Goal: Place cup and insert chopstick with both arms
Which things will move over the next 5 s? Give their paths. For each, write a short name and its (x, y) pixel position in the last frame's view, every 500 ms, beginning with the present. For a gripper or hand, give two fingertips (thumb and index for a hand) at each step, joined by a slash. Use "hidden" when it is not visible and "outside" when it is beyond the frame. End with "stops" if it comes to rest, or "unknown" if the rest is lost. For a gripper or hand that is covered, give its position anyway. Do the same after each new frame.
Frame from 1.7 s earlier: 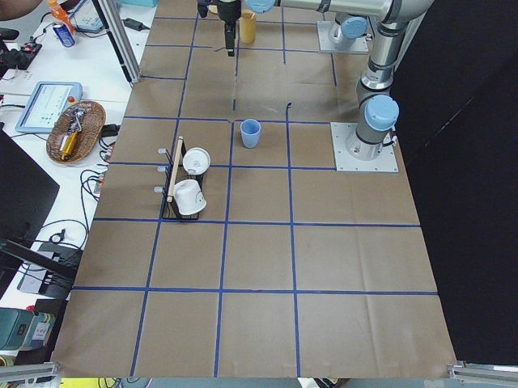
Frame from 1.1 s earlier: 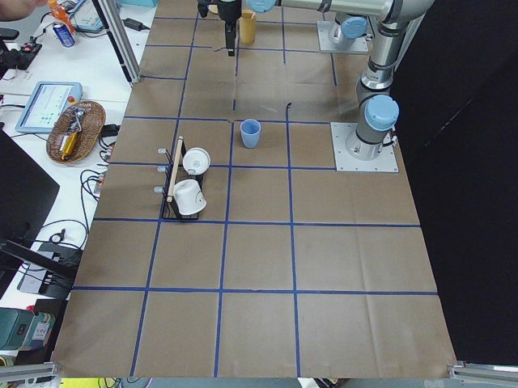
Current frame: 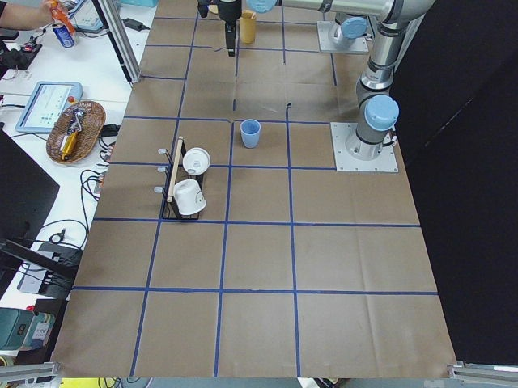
light blue cup: (250, 133) (250, 133) (250, 133) (250, 133) (250, 133) (250, 133) (250, 133) (245, 121) (240, 106) (238, 92) (236, 78)
human hand: (56, 10)/(65, 11) (55, 9)/(64, 11) (54, 8)/(63, 10) (52, 8)/(63, 9) (52, 7)/(62, 9) (51, 7)/(62, 9) (51, 7)/(62, 10) (51, 8)/(62, 10) (49, 13)/(60, 15) (42, 27)/(53, 27) (36, 40)/(46, 39)
robot's left gripper: (232, 56)/(232, 41) (231, 59)/(231, 43) (241, 92)/(239, 76) (245, 120)/(245, 103) (248, 130)/(248, 113) (251, 134)/(251, 117) (252, 132)/(252, 125) (247, 122)/(247, 121) (239, 89)/(239, 88) (235, 68)/(235, 68) (237, 69)/(237, 68)

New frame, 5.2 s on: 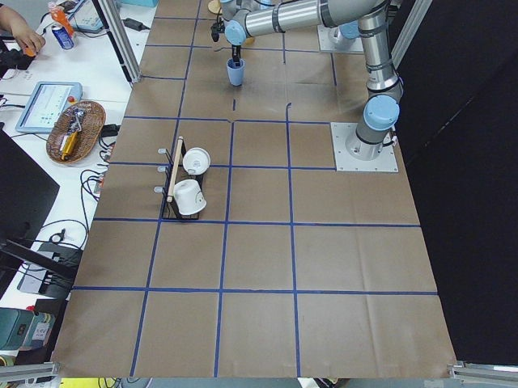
orange bottle cap: (30, 52) (36, 55) (41, 59) stops
human hand: (33, 47)/(43, 44) (25, 49)/(34, 49) (16, 51)/(24, 54) (10, 52)/(17, 58) (7, 54)/(13, 59) (5, 55)/(12, 61) (4, 56)/(11, 62) (6, 57)/(12, 64) (6, 58)/(12, 64) (7, 57)/(15, 64) (11, 56)/(19, 62)
robot's left gripper: (237, 68)/(237, 63) (234, 54)/(234, 39) (236, 54)/(235, 38) (241, 59)/(239, 43) (241, 60)/(241, 44) stops
robot's right gripper: outside (248, 8)/outside (251, 9)/(247, 0) (259, 13)/(254, 4) (262, 11)/(259, 4) (261, 9)/(261, 7) (260, 5)/(260, 5) outside outside outside outside

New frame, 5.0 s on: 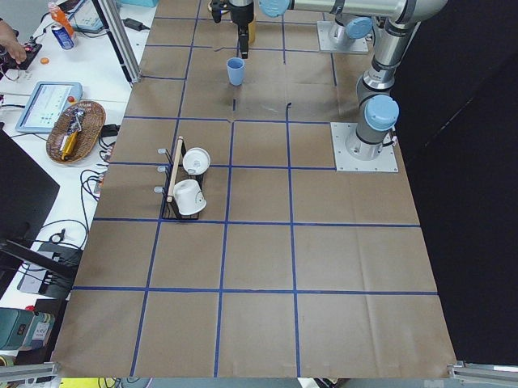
pink chopstick: hidden hidden (245, 38) (245, 46) (245, 55) stops
robot's right gripper: outside (254, 13)/(254, 12) (259, 22)/(259, 21) (258, 29)/(258, 28) (257, 37)/(257, 36) (256, 38)/(254, 29) (242, 14)/(242, 4) outside outside stops

